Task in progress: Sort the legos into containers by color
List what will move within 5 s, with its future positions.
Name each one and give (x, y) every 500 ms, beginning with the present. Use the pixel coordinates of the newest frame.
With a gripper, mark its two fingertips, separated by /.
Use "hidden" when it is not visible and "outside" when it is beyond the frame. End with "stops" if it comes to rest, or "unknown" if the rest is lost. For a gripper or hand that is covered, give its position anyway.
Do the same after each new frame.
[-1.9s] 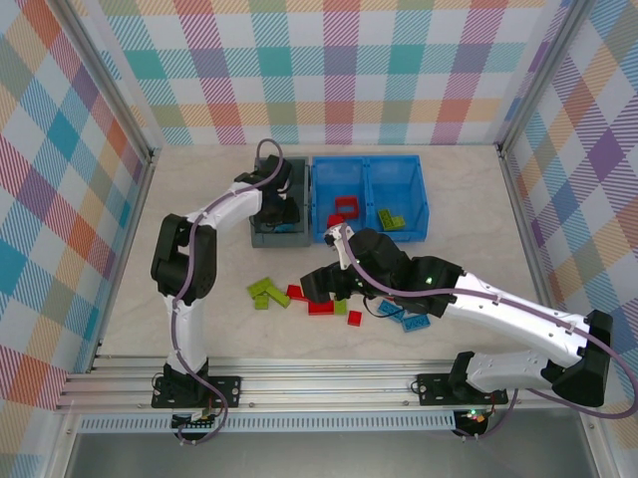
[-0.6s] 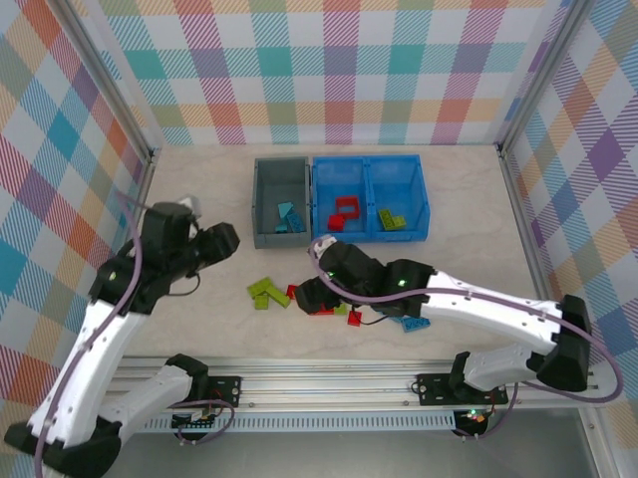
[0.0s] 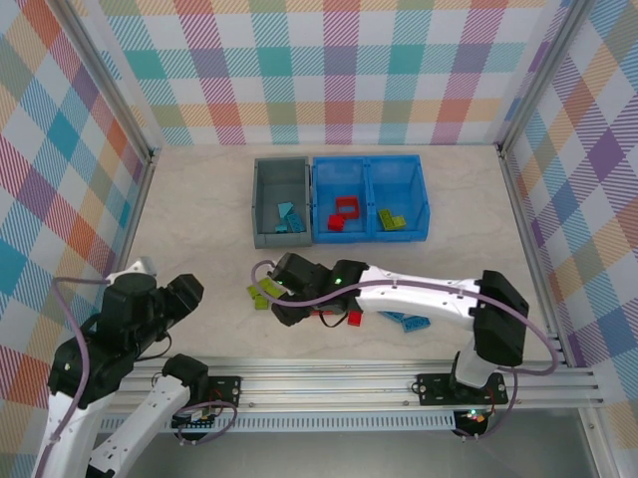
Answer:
long green lego brick: (278, 296) (278, 296) (278, 296) (279, 296) (348, 252) (390, 201) (399, 199) (406, 204) stops
robot's left gripper: (179, 294)/(196, 281) (168, 303)/(185, 289) (170, 303)/(187, 289) (176, 303)/(193, 289) (216, 283)/(232, 271) (307, 244)/(327, 240) (336, 238)/(358, 237) (311, 239)/(333, 238) (278, 268)/(301, 267) (276, 296)/(299, 285) (286, 289)/(309, 279)
robot's right gripper: (281, 310)/(297, 295) (262, 308)/(278, 287) (269, 298)/(280, 283) (272, 297)/(277, 290) (299, 238)/(306, 233) (386, 188)/(393, 188) (393, 192)/(403, 192) (385, 167)/(403, 166) (383, 197)/(407, 196) (338, 313)/(360, 304) (342, 290)/(367, 281)

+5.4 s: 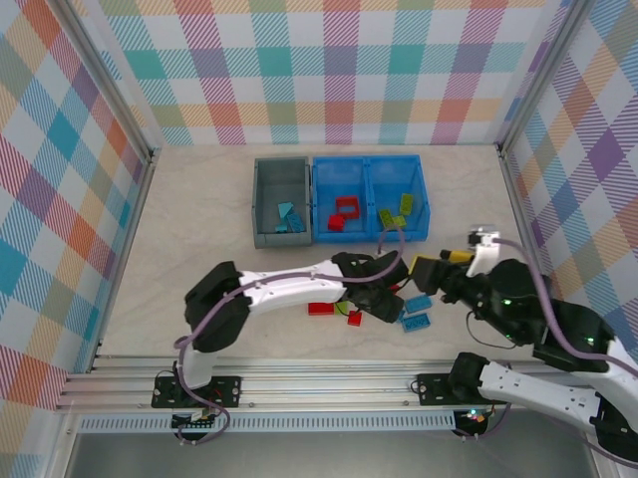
long blue lego brick: (391, 311) (391, 311) (391, 311) (392, 311) (394, 311) (386, 309) (377, 308) (343, 280) (301, 246) (276, 225) (274, 226)
robot's left gripper: (366, 297)/(390, 309) (370, 304)/(384, 328) (379, 293)/(387, 317) (379, 307)/(385, 331) (387, 299)/(393, 326) (390, 310)/(392, 326) (374, 312)/(377, 323) (298, 246)/(307, 251) (270, 219)/(280, 220) (266, 218)/(286, 220) (256, 198)/(281, 196)
robot's right gripper: (411, 256)/(438, 252) (426, 249)/(455, 247) (423, 249)/(452, 247) (419, 249)/(449, 247) (418, 250)/(448, 248) (417, 251)/(447, 249) (415, 251)/(445, 249) (322, 257)/(349, 246) (297, 255)/(321, 244) (306, 257)/(331, 247) (328, 262)/(354, 254)

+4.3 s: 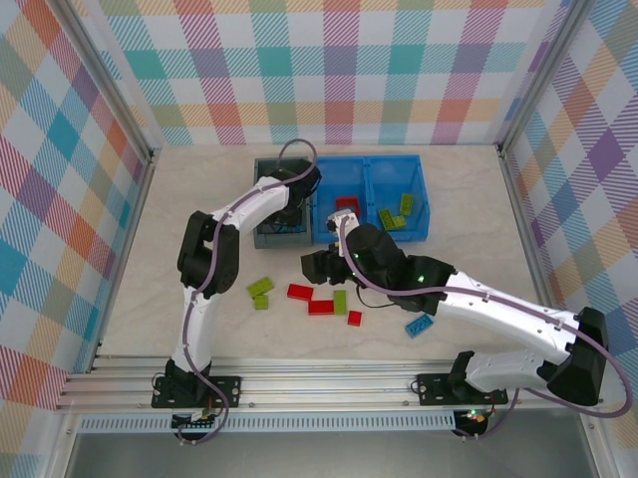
long red lego brick: (300, 292) (300, 292) (300, 292) hidden hidden hidden hidden (323, 208) stops
robot's left gripper: (267, 219)/(282, 221) (266, 198)/(288, 198) (223, 254)/(247, 248) (197, 290)/(216, 280) (214, 285)/(234, 277) (284, 238)/(308, 236) (304, 237)/(329, 239) (314, 248)/(339, 253) (388, 310)/(406, 331) (408, 318)/(425, 341) (414, 320)/(420, 328)
robot's right gripper: (303, 258)/(328, 248) (322, 257)/(348, 248) (315, 294)/(338, 277) (294, 303)/(310, 281) (302, 289)/(308, 280) (333, 197)/(343, 195) (324, 202)/(337, 203) (334, 181)/(350, 183) (419, 212)/(447, 219) (455, 245)/(483, 252) (450, 246)/(478, 253)

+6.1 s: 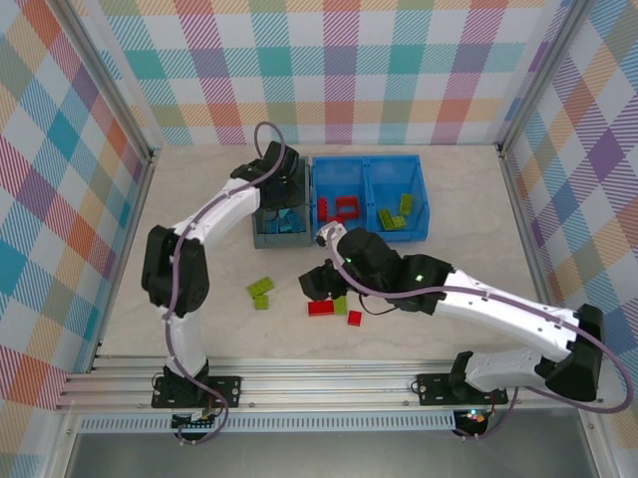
long blue lego brick: (284, 209) (288, 206) (296, 197) stops
long green lego brick: (260, 287) (260, 287) (260, 287) (260, 287) (260, 287) hidden hidden hidden (316, 205) hidden hidden
robot's left gripper: (281, 200)/(291, 199) (288, 194)/(297, 192) (277, 195)/(294, 190) (245, 233)/(265, 227) (209, 279)/(228, 270) (198, 285)/(217, 276) (198, 286)/(217, 276) (185, 295)/(204, 282) (199, 297)/(219, 283) (312, 252)/(337, 250) (368, 237)/(395, 244)
robot's right gripper: (303, 277)/(326, 262) (298, 271)/(321, 257) (306, 273)/(330, 259) (296, 304)/(319, 285) (299, 306)/(323, 286) (281, 301)/(297, 275) (259, 294)/(274, 269) (258, 286)/(266, 273) (272, 269)/(279, 261) (379, 196)/(389, 197) (384, 187)/(394, 191)

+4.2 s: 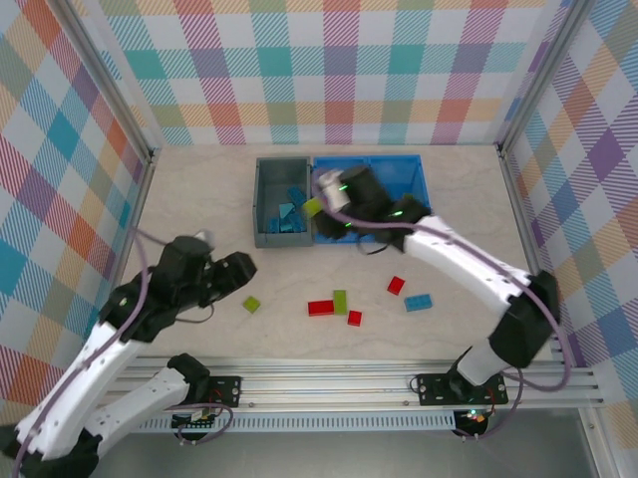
long green lego brick: (316, 205) hidden (388, 199) stops
robot's left gripper: (232, 278)/(253, 266) (345, 246)/(371, 249) (370, 238)/(396, 246) (365, 254)/(390, 264) (392, 283)/(412, 301) (410, 284)/(426, 306) (414, 294)/(422, 306) (414, 297)/(424, 313) (416, 301)/(421, 309) (386, 264)/(393, 270) (277, 199)/(286, 200)
robot's right gripper: (315, 222)/(324, 217) (384, 193)/(394, 195) (381, 193)/(394, 198) (385, 173)/(403, 179) (438, 213)/(466, 223) (458, 258)/(486, 263) (455, 259)/(481, 265) (452, 259)/(478, 266) (451, 258)/(477, 265) (432, 252)/(457, 254) (337, 263)/(360, 253)

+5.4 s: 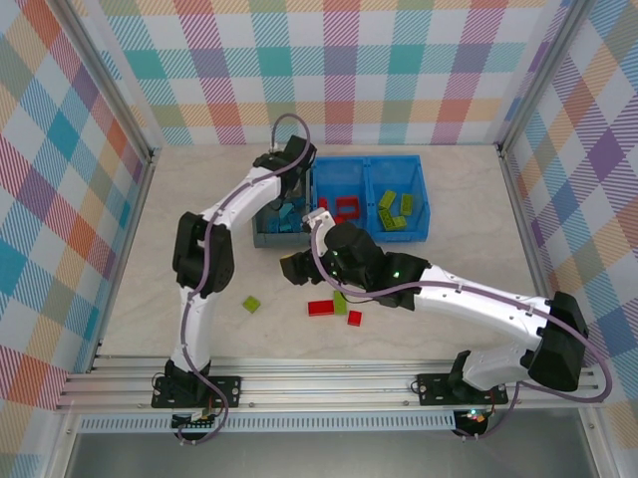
long green lego brick: (407, 204) (407, 204) (407, 204) (407, 204) (407, 204) (407, 204) (407, 204) (407, 204) hidden hidden (413, 221)
robot's left gripper: (272, 188)/(281, 188) (269, 189)/(286, 190) (274, 185)/(299, 185) (301, 295)/(326, 301) (249, 306)/(274, 302) (227, 294)/(252, 287) (225, 293)/(248, 286) (237, 293)/(262, 288) (298, 278)/(325, 278) (329, 268)/(354, 267) (330, 268)/(355, 268)
robot's right gripper: (284, 258)/(309, 243) (295, 251)/(322, 238) (352, 263)/(381, 260) (379, 279)/(408, 283) (293, 312)/(319, 297) (250, 312)/(272, 294) (247, 309)/(260, 296) (270, 301)/(278, 294) (381, 216)/(393, 216) (398, 213)/(408, 214) (395, 217)/(417, 218)

